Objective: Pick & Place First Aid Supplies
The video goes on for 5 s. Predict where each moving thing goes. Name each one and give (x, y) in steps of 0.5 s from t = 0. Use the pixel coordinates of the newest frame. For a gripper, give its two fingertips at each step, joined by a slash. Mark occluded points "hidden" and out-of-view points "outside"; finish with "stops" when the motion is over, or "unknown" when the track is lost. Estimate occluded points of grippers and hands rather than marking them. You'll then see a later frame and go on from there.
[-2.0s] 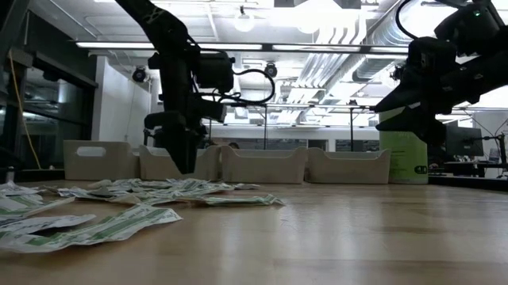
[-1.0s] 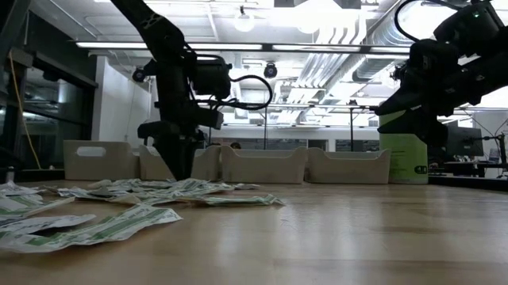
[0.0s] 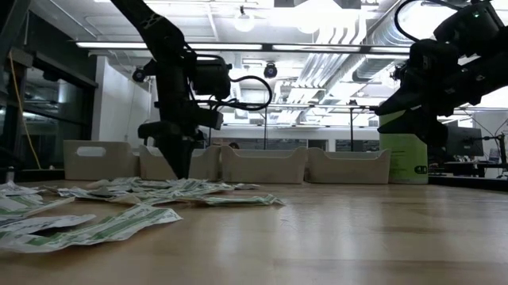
white wipe packet: (181, 183) (180, 183) (191, 174) (213, 154) (245, 129) (249, 139) hidden hidden hidden hidden hidden
robot's left gripper: (185, 182)/(184, 182) (182, 181)/(182, 181) (191, 165)/(191, 165) (209, 147)/(209, 147) (243, 125)/(243, 125) (243, 137)/(243, 137) (249, 147)/(249, 147) (246, 148)/(247, 148) (217, 138)/(218, 138) (204, 141)/(204, 140) (183, 175)/(182, 175)

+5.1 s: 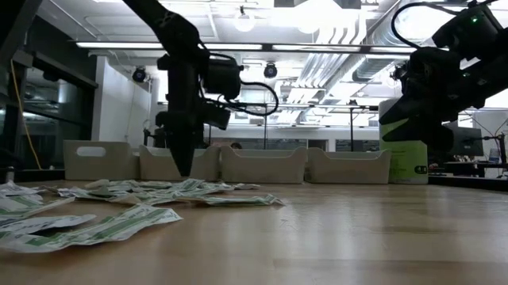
small white sachet: hidden hidden hidden hidden hidden hidden (212, 138) (193, 123) (196, 116) (240, 96) (266, 51)
robot's left gripper: (186, 177)/(185, 177) (185, 180)/(183, 180) (198, 170)/(195, 170) (192, 187)/(186, 190) (171, 202)/(170, 203) (196, 170)/(196, 170) (213, 135)/(213, 135) (192, 122)/(192, 122) (177, 122)/(177, 122) (244, 101)/(244, 101) (263, 56)/(263, 56)

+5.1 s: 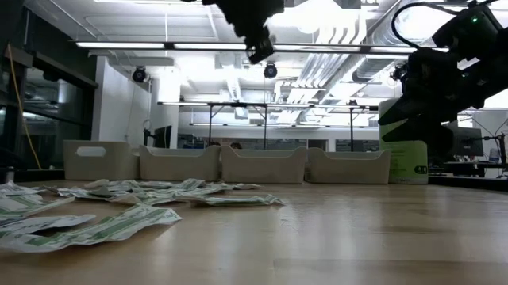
small white sachet: (271, 40) (277, 27) (280, 34) (282, 42) (284, 47) (284, 48) (283, 51) (287, 45) (287, 36) (283, 29) (283, 28)
robot's left gripper: (267, 47)/(267, 47) (275, 33)/(275, 33) (275, 35)/(275, 35) (280, 49)/(280, 49) (281, 52)/(281, 52) (280, 52)/(280, 52) (279, 53)/(279, 53) (259, 42)/(259, 45) (254, 37)/(256, 35) (265, 27)/(267, 18) (275, 37)/(280, 19)
robot's right gripper: (380, 123)/(383, 138) (378, 124)/(382, 138) (369, 106)/(372, 121) (334, 45)/(337, 58) (294, 35)/(299, 49) (284, 38)/(288, 52) (287, 46)/(287, 47) (291, 52)/(291, 52) (294, 32)/(294, 32) (289, 27)/(289, 27) (288, 24)/(288, 24)

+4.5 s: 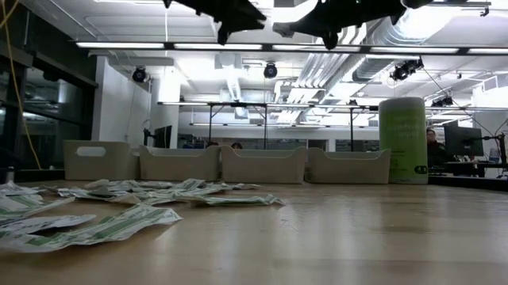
small white sachet: (283, 29) (283, 28) (283, 28) (275, 37) (241, 65) (192, 91) (160, 110) (128, 129) hidden hidden hidden
robot's left gripper: (264, 27)/(266, 20) (274, 37)/(279, 19) (278, 31)/(279, 27) (278, 31)/(278, 31) (231, 67)/(231, 67) (179, 98)/(179, 98) (132, 137)/(132, 137) (112, 142)/(112, 142) (105, 144)/(108, 144) (117, 135)/(128, 133) (148, 103)/(156, 97)
robot's right gripper: (289, 27)/(289, 27) (288, 24)/(288, 24) (288, 24)/(288, 24) (290, 19)/(290, 23) (320, 27)/(325, 38) (330, 35)/(335, 45) (330, 35)/(335, 45) (329, 35)/(335, 45) (330, 35)/(335, 46) (326, 29)/(327, 41) (286, 67)/(286, 78)

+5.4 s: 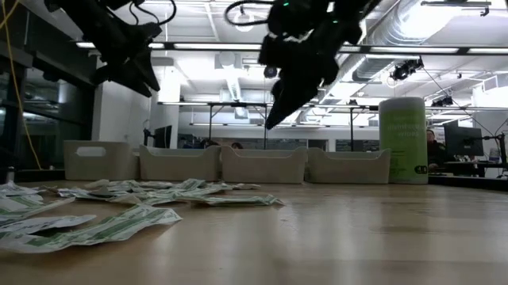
flat white packet: (243, 187) (243, 187) (243, 187) (249, 184) (256, 181) (250, 156) (240, 120) (261, 151) hidden hidden hidden
robot's left gripper: (151, 97)/(159, 91) (148, 95)/(155, 90) (147, 96)/(155, 90) (147, 96)/(154, 90) (144, 98)/(152, 92) stops
robot's right gripper: (271, 122)/(268, 126) (255, 159)/(249, 157) (254, 185)/(249, 182) (269, 194)/(265, 192) (274, 197)/(273, 196) (263, 158)/(263, 158) (245, 119)/(245, 119) (266, 148)/(266, 148) (269, 150)/(270, 149) (252, 127)/(254, 129) (233, 114)/(231, 114)

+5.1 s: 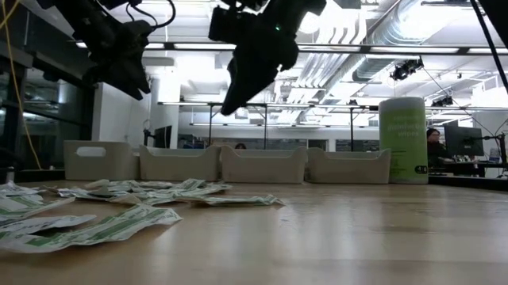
beige wrapped bandage: (216, 193) (216, 193) (216, 193) (216, 193) (216, 193) (230, 189) (247, 184) (264, 178) (289, 138) (311, 108) (329, 113)
robot's right gripper: (228, 113)/(226, 113) (219, 138)/(216, 134) (220, 173)/(218, 162) (229, 192)/(225, 179) (228, 192)/(226, 183) (232, 191)/(232, 190) (255, 195)/(255, 195) (271, 168)/(271, 168) (296, 119)/(296, 119) (312, 95)/(312, 95) (328, 104)/(328, 104)

